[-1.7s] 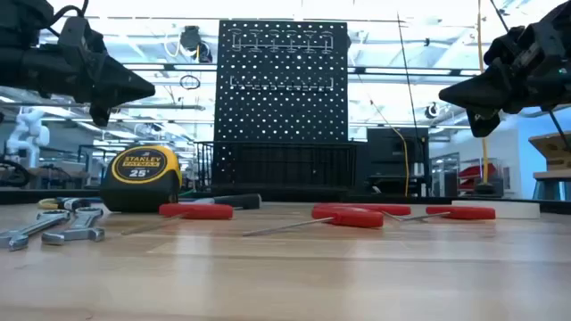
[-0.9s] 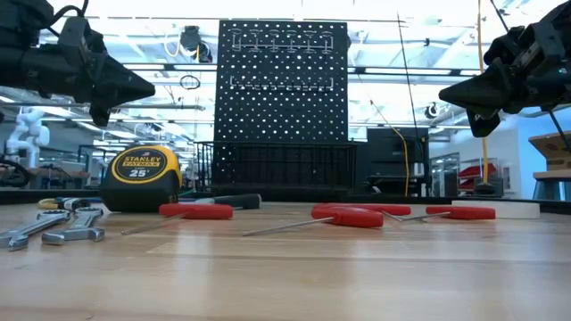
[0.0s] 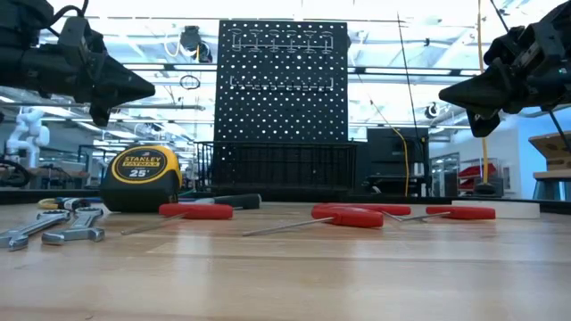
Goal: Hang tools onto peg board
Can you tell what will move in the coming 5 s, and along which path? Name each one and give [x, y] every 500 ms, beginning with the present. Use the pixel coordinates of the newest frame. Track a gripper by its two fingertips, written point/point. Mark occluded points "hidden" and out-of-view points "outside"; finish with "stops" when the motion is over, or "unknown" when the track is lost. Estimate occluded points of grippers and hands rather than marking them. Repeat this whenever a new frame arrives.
robot's left gripper: [155, 93]/[155, 91] [155, 93]/[155, 91] [155, 93]/[155, 91] [155, 93]/[155, 91] [155, 93]/[155, 91] [155, 93]/[155, 91] [156, 87]/[156, 86] [156, 57]/[155, 54] [146, 12]/[142, 3] [179, 7]/outside [206, 52]/[196, 36]
robot's right gripper: [439, 97]/[439, 97] [439, 97]/[439, 97] [439, 96]/[439, 97] [439, 97]/[439, 97] [439, 97]/[439, 97] [439, 95]/[439, 95] [439, 70]/[439, 70] [446, 23]/[445, 25] outside/[389, 3] [336, 8]/[334, 19] [326, 54]/[323, 62]

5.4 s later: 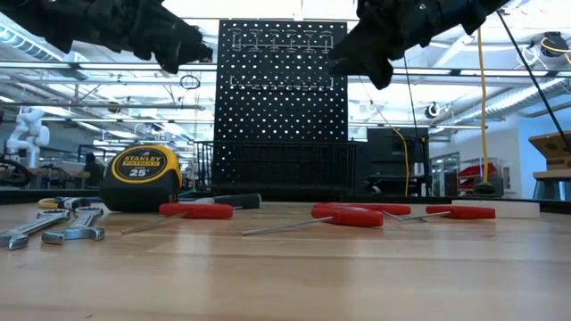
robot's left gripper: [213, 50]/[203, 36] [216, 34]/[206, 21] [215, 43]/[204, 32] [215, 50]/[207, 40] [219, 28]/[215, 10] [231, 50]/[233, 33] [234, 76]/[236, 65] [198, 104]/[193, 89] [122, 99]/[90, 77] [96, 117]/[72, 94] [168, 116]/[161, 87]
robot's right gripper: [328, 57]/[329, 72] [323, 62]/[328, 73] [364, 144]/[374, 149] [376, 140]/[388, 145] [332, 118]/[339, 123] [339, 124]/[345, 128] [348, 138]/[355, 142] [343, 133]/[351, 135] [344, 135]/[351, 136] [349, 165]/[355, 163] [346, 155]/[352, 154]

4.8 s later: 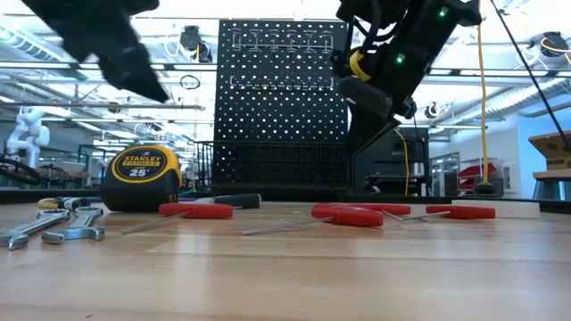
red T-handle hex key: [184, 215] [184, 215] [184, 215] [184, 215] [185, 215] [188, 215] [191, 215] [205, 183] [225, 51] [231, 8] hidden
robot's left gripper: [172, 99]/[161, 81] [158, 156]/[171, 122] [163, 167]/[184, 146] [170, 172]/[197, 152] [167, 204]/[187, 195] [178, 222]/[198, 215] [192, 222]/[199, 221] [238, 162]/[238, 162] [247, 44]/[248, 44] [222, 17]/[222, 17] outside
robot's right gripper: [346, 155]/[352, 154] [347, 156]/[353, 155] [354, 160]/[360, 159] [370, 133]/[376, 133] [374, 134]/[380, 134] [374, 134]/[380, 134] [373, 134]/[380, 134] [377, 136]/[384, 135] [397, 126]/[404, 125] [389, 120]/[396, 119] [387, 119]/[394, 118]

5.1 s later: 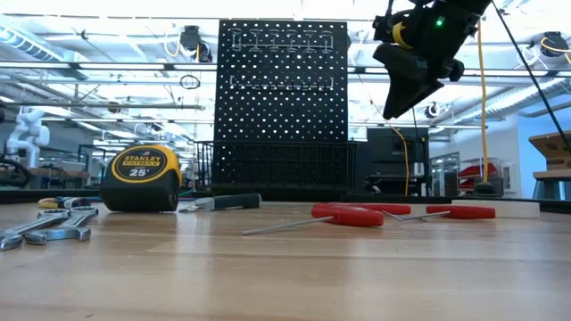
red T-handle hex key: hidden hidden hidden [256, 7] [255, 11] [254, 13] [251, 20] [251, 24] [251, 28] [252, 31] [251, 33]
robot's left gripper: outside outside outside outside [258, 1]/[258, 1] [256, 4]/[256, 4] [253, 9]/[253, 9] [259, 19]/[259, 19] [257, 19]/[262, 18] [250, 30]/[259, 29] [246, 28]/[254, 28]
robot's right gripper: [386, 118]/[393, 117] [379, 115]/[386, 114] [378, 113]/[385, 112] [377, 112]/[384, 111] [377, 112]/[384, 111] [375, 112]/[382, 111] [370, 109]/[378, 109] stops

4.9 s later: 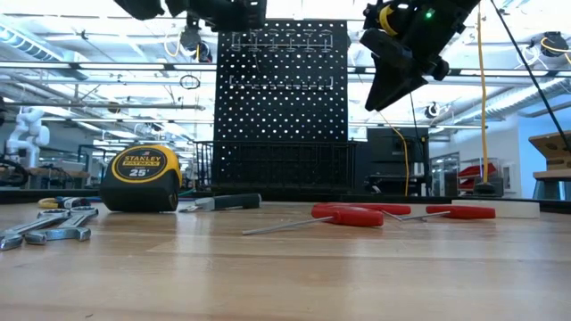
red T-handle hex key: [382, 210] [382, 210] [382, 210] [382, 210] [382, 210] [381, 210] [381, 210] [380, 210] [368, 203] [339, 119] hidden
robot's left gripper: [245, 27]/[254, 27] [248, 37]/[256, 38] [239, 24]/[247, 24] [216, 47]/[211, 34] [250, 58]/[240, 46] [242, 35]/[232, 25] [244, 35]/[237, 26] [244, 46]/[238, 38] [244, 46]/[237, 38] [246, 36]/[241, 27] outside
robot's right gripper: [368, 109]/[375, 109] [367, 109]/[374, 109] [367, 110]/[374, 110] [365, 109]/[372, 110] [366, 112]/[376, 116] [375, 175]/[387, 178] [380, 216]/[395, 218] [387, 218]/[396, 219] [384, 207]/[384, 207] [347, 118]/[347, 118] outside

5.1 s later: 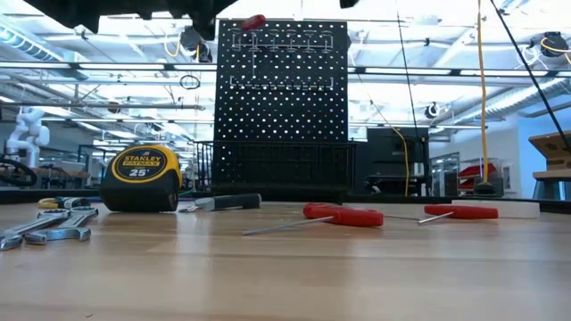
red T-handle hex key: hidden hidden hidden hidden [259, 3] [259, 3] [261, 3] [260, 5] [283, 4] [278, 4] [276, 5]
robot's right gripper: outside outside outside outside outside outside outside [322, 43]/[326, 51] [349, 78]/[353, 80] stops

